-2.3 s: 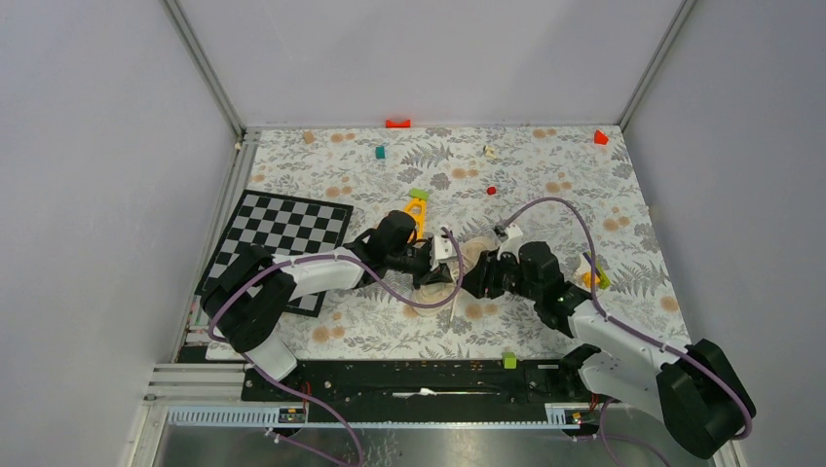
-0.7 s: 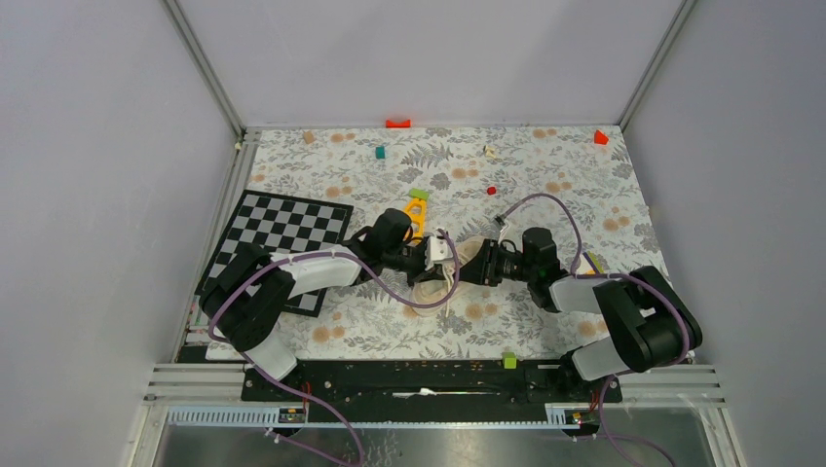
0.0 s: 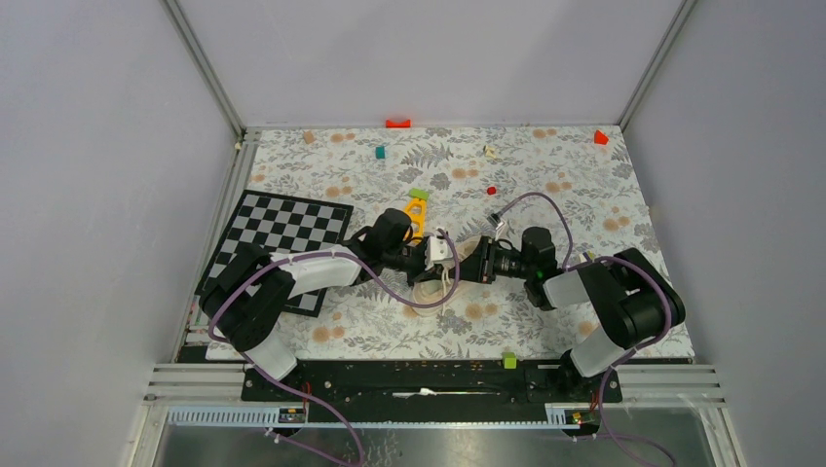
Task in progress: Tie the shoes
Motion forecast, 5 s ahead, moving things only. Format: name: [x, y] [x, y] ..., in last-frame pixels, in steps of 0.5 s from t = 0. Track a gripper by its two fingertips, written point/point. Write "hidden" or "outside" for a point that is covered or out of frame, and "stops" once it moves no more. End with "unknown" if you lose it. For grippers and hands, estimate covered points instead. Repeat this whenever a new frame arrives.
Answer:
robot's left gripper: [446, 276]/[446, 277] [446, 276]/[446, 277] [446, 273]/[446, 274] [449, 263]/[449, 264] [450, 264]/[451, 264] [448, 260]/[449, 261] [449, 258]/[449, 258] [445, 264]/[445, 264] [447, 275]/[447, 276] stops
robot's right gripper: [447, 272]/[449, 273] [450, 278]/[452, 278] [486, 258]/[496, 259] [488, 283]/[499, 289] [470, 261]/[481, 265] [441, 295]/[460, 304] [438, 281]/[449, 290] [449, 291]/[449, 291] [450, 300]/[461, 304] [469, 296]/[487, 295] [467, 309]/[485, 300]

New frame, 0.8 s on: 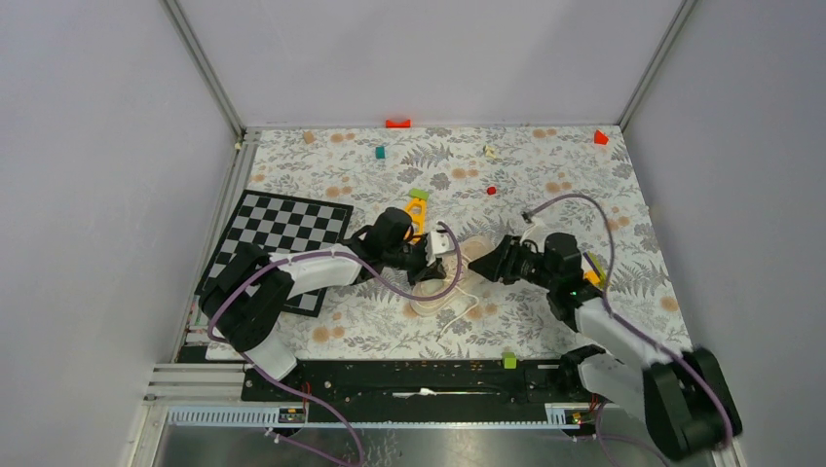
robot's left gripper: [446, 275]/[446, 275] [447, 266]/[447, 267] [451, 263]/[451, 264] [449, 262]/[449, 262] [448, 257]/[449, 258] [448, 260]/[448, 260] [447, 272]/[447, 273] stops
robot's right gripper: [469, 264]/[475, 264] [495, 281]/[506, 288] [468, 258]/[480, 261] [447, 302]/[465, 308] [438, 280]/[453, 291] [443, 288]/[443, 288] [456, 299]/[456, 299] [468, 291]/[482, 293] [468, 306]/[488, 297] [476, 297]/[476, 297] [482, 306]/[482, 306]

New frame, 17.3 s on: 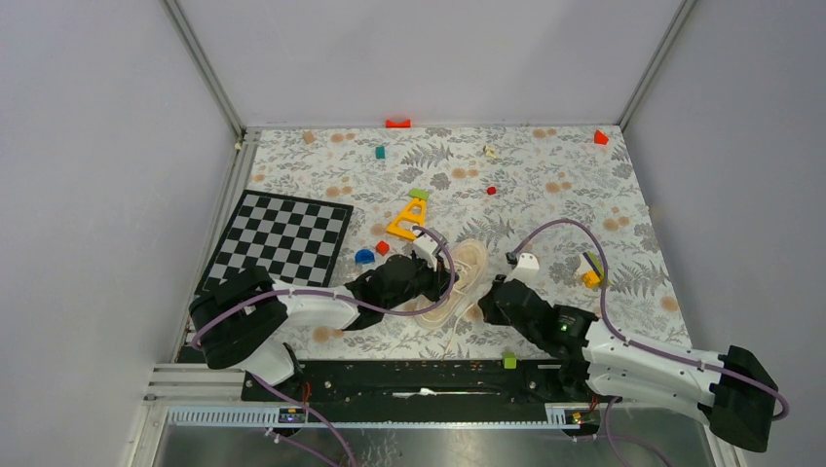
robot's right gripper: [480, 301]/[480, 301] [459, 305]/[474, 305] [472, 299]/[472, 299] [465, 288]/[465, 288] [466, 313]/[477, 314] [445, 327]/[462, 326] [464, 325]/[464, 325] [475, 312]/[475, 312] [475, 296]/[475, 296] [471, 317]/[490, 307] [458, 305]/[475, 296]

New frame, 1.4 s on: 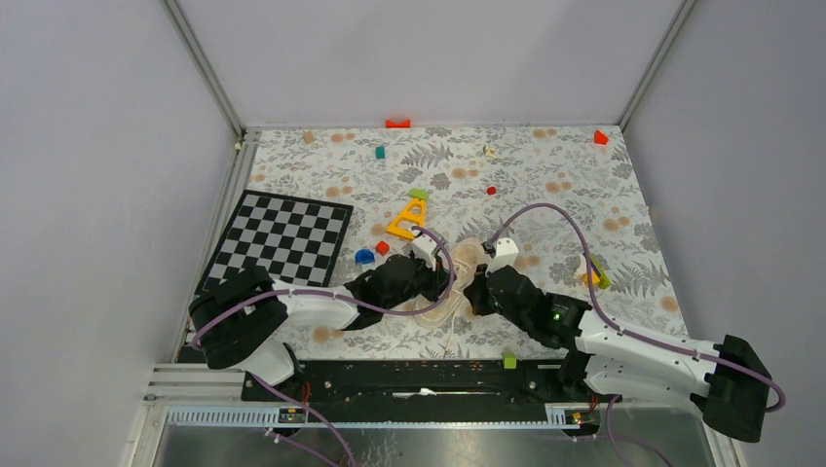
robot's right gripper: [465, 290]/[465, 290] [467, 308]/[478, 309] [444, 326]/[461, 325] [463, 325]/[463, 325] [475, 315]/[475, 315] [473, 296]/[473, 296] [470, 318]/[489, 308] [458, 305]/[476, 296] [462, 298]/[462, 298] [458, 288]/[458, 288] [460, 275]/[460, 275]

